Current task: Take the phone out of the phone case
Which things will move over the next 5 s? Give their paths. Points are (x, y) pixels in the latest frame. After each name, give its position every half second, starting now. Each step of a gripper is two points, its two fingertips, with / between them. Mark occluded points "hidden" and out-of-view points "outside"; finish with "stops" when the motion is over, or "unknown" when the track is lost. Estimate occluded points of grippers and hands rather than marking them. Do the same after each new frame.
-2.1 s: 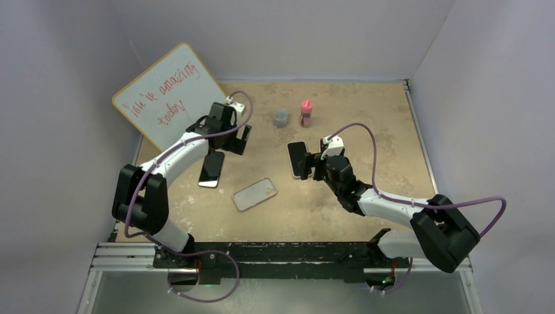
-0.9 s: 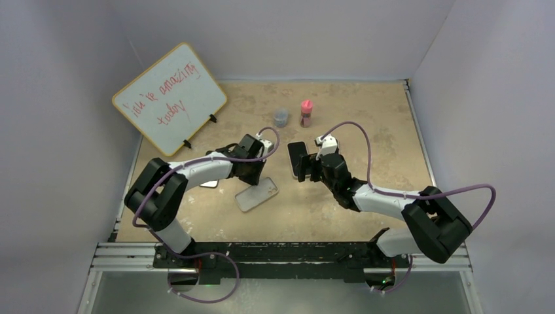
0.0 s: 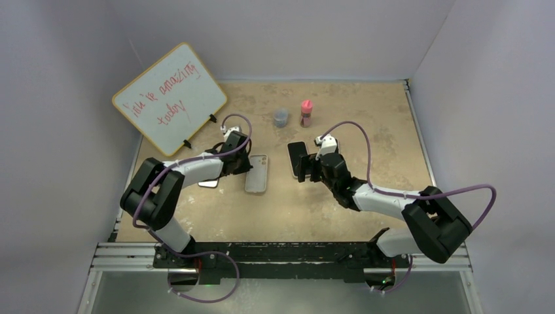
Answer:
black-screen smartphone: (299, 160) (299, 160) (299, 160) (299, 160) (302, 163) (306, 169) (296, 182) (288, 190) (284, 190) (276, 181) (268, 173)
off-white phone case: (299, 160) (299, 160) (299, 160) (299, 160) (302, 163) (306, 169) (296, 182) (288, 190) (284, 190) (276, 181) (268, 173)
robot's left gripper: (246, 167)/(247, 167) (237, 162)/(249, 159) (202, 142)/(228, 138) (188, 147)/(216, 148) (193, 148)/(221, 150) (211, 152)/(236, 157) (242, 175)/(259, 175) (263, 177)/(277, 177) (273, 180)/(277, 180) (270, 177)/(272, 177) (253, 165)/(254, 164)
robot's right gripper: (297, 167)/(318, 162) (294, 166)/(316, 161) (288, 162)/(311, 156) (290, 163)/(312, 157) (291, 161)/(311, 156) (297, 170)/(314, 166) (288, 186)/(303, 178) (277, 195)/(291, 184) (274, 197)/(286, 183) (273, 193)/(286, 178) (278, 192)/(292, 178)

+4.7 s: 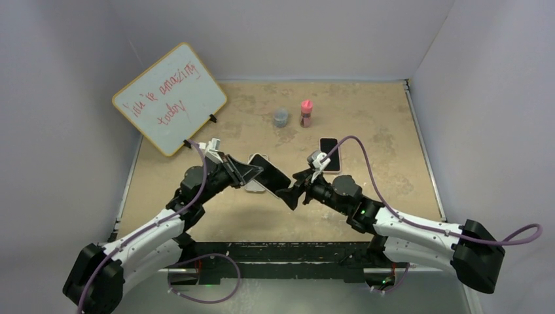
black-screen smartphone: (270, 175) (266, 171) (265, 169) (265, 169) (268, 167) (270, 168) (270, 170) (264, 174) (259, 179) stops
off-white phone case: (270, 175) (266, 171) (265, 169) (265, 169) (268, 167) (270, 168) (270, 170) (264, 174) (259, 179) stops
robot's right gripper: (276, 191)/(292, 175) (277, 193)/(287, 181) (275, 192)/(280, 182) (273, 191)/(275, 186) (275, 191)/(276, 187) (277, 195)/(278, 190) (275, 199)/(276, 192) (278, 202)/(282, 185) (276, 201)/(278, 185) (273, 202)/(273, 191) (271, 203)/(270, 198)

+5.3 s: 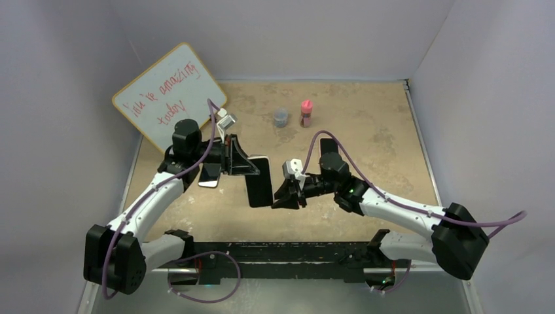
robot's right gripper: (270, 206)/(270, 201) (269, 209)/(268, 203) (265, 199)/(265, 199) (266, 209)/(265, 194) (262, 206)/(262, 196) (261, 203)/(261, 197) (264, 204)/(264, 199) (263, 208)/(263, 197) (261, 206)/(261, 199) stops

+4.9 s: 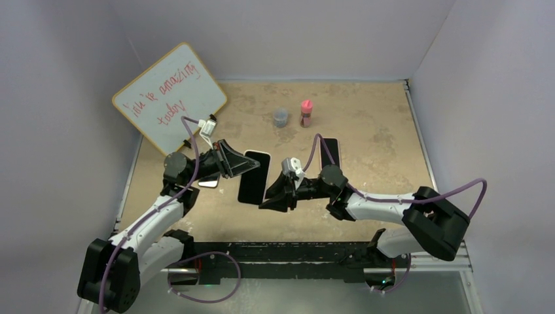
black-screen smartphone: (254, 177) (256, 182) (260, 179) (262, 174) (261, 171) (261, 169) (260, 169) (259, 164) (263, 162) stops
off-white phone case: (254, 177) (256, 182) (260, 179) (262, 174) (261, 171) (261, 169) (260, 169) (259, 164) (263, 162) stops
robot's left gripper: (259, 161)/(259, 162) (265, 166)/(265, 166) (267, 162)/(267, 162) (268, 156)/(268, 155) (268, 152)/(268, 151) (267, 152)/(267, 151) (267, 155)/(267, 154) (263, 149)/(263, 148) stops
robot's right gripper: (258, 205)/(257, 199) (257, 206)/(257, 206) (260, 196)/(261, 185) (263, 203)/(263, 185) (263, 206)/(262, 188) (261, 199)/(261, 189) (261, 198)/(261, 191) (264, 188)/(264, 184) (266, 176)/(267, 175) (270, 177)/(272, 174) (273, 169)/(274, 166)

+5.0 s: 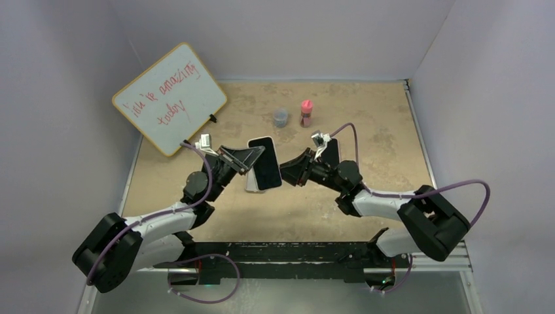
black-screen smartphone: (265, 163) (265, 165) (271, 166) (275, 172) (277, 173) (276, 173) (278, 172) hidden hidden (236, 161) (240, 162)
off-white phone case: (265, 163) (265, 165) (271, 166) (275, 172) (278, 174) (279, 174) (281, 174) hidden (286, 176) (290, 176) (292, 178)
robot's left gripper: (265, 149)/(265, 148) (266, 150)/(266, 149) (259, 169)/(270, 167) (259, 162)/(278, 172) (269, 173)/(284, 187) (274, 178)/(287, 191) (275, 176)/(284, 186) (275, 174)/(276, 176) (256, 160)/(258, 161) (233, 159)/(235, 160) (238, 162)/(240, 163)
robot's right gripper: (273, 168)/(274, 166) (274, 167)/(274, 167) (279, 167)/(280, 167) (281, 174)/(281, 174) (282, 177)/(282, 178) (282, 177)/(282, 177) (282, 176)/(282, 176) (285, 179)/(286, 179) (291, 175)/(292, 175) (298, 175)/(298, 175) (294, 173)/(308, 171)

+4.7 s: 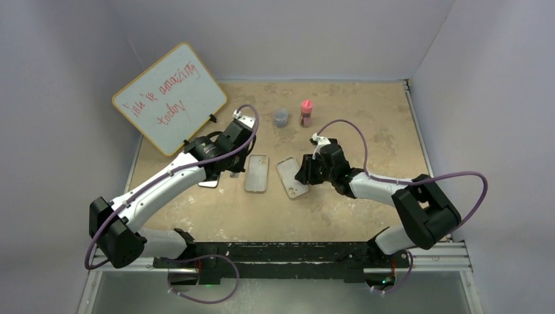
black-screen smartphone: (237, 161) (244, 162) (254, 165) (265, 167) (257, 171) (251, 175) (250, 180) (247, 183) (243, 181) (230, 173) (229, 173)
robot's left gripper: (236, 162)/(238, 163) (242, 161)/(244, 161) (254, 164)/(255, 163) (263, 165)/(265, 165) (260, 164)/(262, 163) (226, 147)/(250, 146) (230, 157)/(253, 161) (237, 162)/(260, 165) (242, 165)/(259, 167) (222, 152)/(242, 156) (228, 154)/(246, 159)
robot's right gripper: (296, 176)/(303, 175) (290, 172)/(304, 165) (265, 187)/(277, 168) (260, 184)/(270, 170) (268, 171)/(269, 171) (252, 178)/(253, 178) (250, 182)/(250, 182) (247, 185)/(247, 184) (247, 186)/(248, 185) (256, 177)/(269, 170) (276, 177)/(292, 167)

